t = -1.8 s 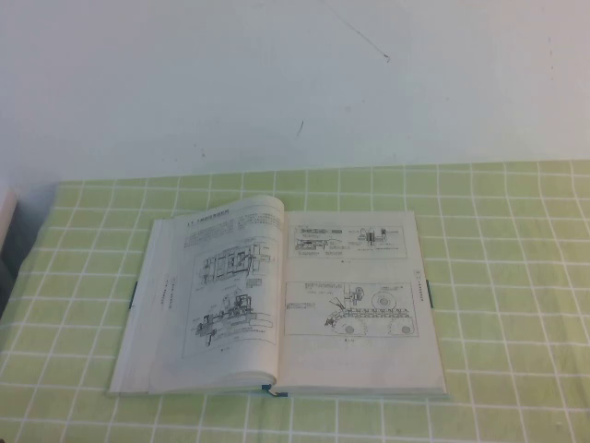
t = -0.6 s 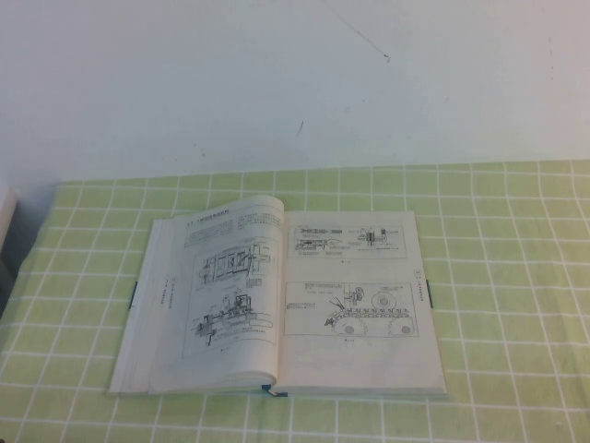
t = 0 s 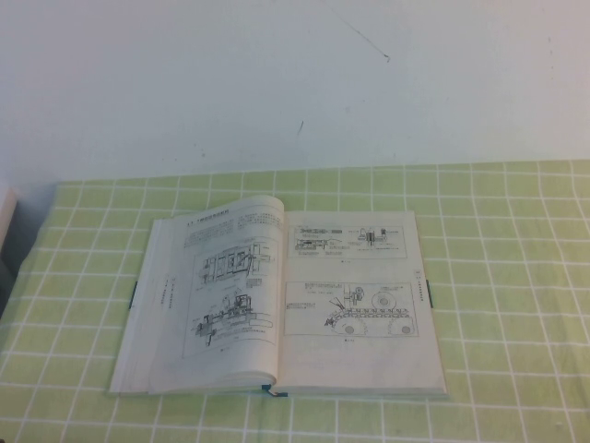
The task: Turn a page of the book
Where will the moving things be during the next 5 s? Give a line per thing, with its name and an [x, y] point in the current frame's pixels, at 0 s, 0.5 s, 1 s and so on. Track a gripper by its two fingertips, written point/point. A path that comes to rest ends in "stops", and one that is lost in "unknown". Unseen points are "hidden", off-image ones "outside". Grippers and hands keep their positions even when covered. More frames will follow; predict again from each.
robot's left gripper: outside outside outside outside outside [24, 283]/[25, 283] [165, 274]/[165, 274] [208, 236]/[208, 236] [253, 277]/[253, 277] [249, 285]/[249, 285] [250, 286]/[250, 286]
robot's right gripper: outside outside outside outside outside outside outside [461, 277]/[461, 277] [406, 250]/[420, 245] [416, 295]/[439, 291] [411, 307]/[433, 304]

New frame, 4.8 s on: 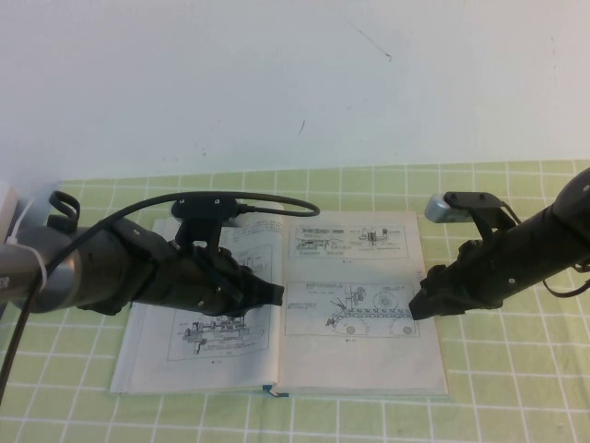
book page with technical drawings: [356, 298] [354, 298] [352, 296] [349, 292] [342, 284] [337, 277] [334, 272] [330, 267] [332, 275] [324, 278] [308, 276]
robot's left gripper: [249, 285]/[249, 285] [251, 287]/[251, 287] [252, 284]/[252, 284] [286, 277]/[286, 277] [371, 294]/[371, 294] [461, 378]/[462, 378] [390, 368]/[390, 368] [360, 345]/[360, 345] [347, 330]/[347, 330] [312, 307]/[312, 308] [306, 306]/[306, 306]
robot's right gripper: [414, 311]/[437, 309] [403, 294]/[424, 292] [380, 277]/[400, 280] [363, 277]/[381, 284] [350, 257]/[365, 267] [347, 254]/[362, 264] [343, 253]/[355, 262] [341, 253]/[353, 260] [341, 230]/[352, 237] [371, 246]/[382, 240] [409, 294]/[411, 292]

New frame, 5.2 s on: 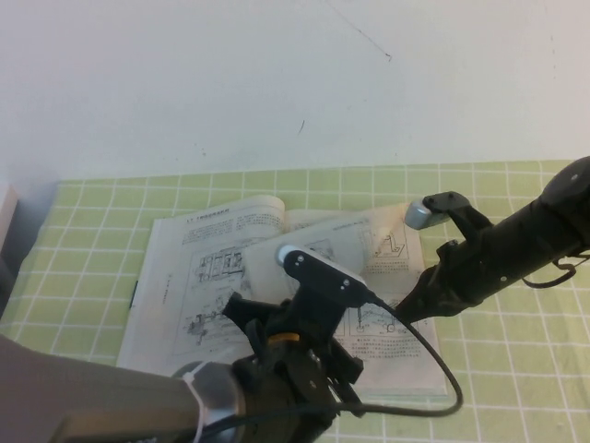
book page with technical drawings: [301, 275] [254, 260] [229, 289] [228, 290] [226, 291] [223, 292] stops
robot's left gripper: [290, 301]/[290, 301] [229, 310]/[229, 310] [229, 234]/[229, 234] [326, 186]/[326, 186] [367, 281]/[367, 281] [236, 232]/[236, 232] [138, 291]/[138, 291] [130, 305]/[130, 305] [130, 305]/[130, 305] [28, 295]/[28, 295] outside
robot's right gripper: [401, 315]/[402, 315] [394, 315]/[394, 315] [394, 315]/[394, 315] [460, 232]/[460, 232] outside outside outside outside outside outside outside

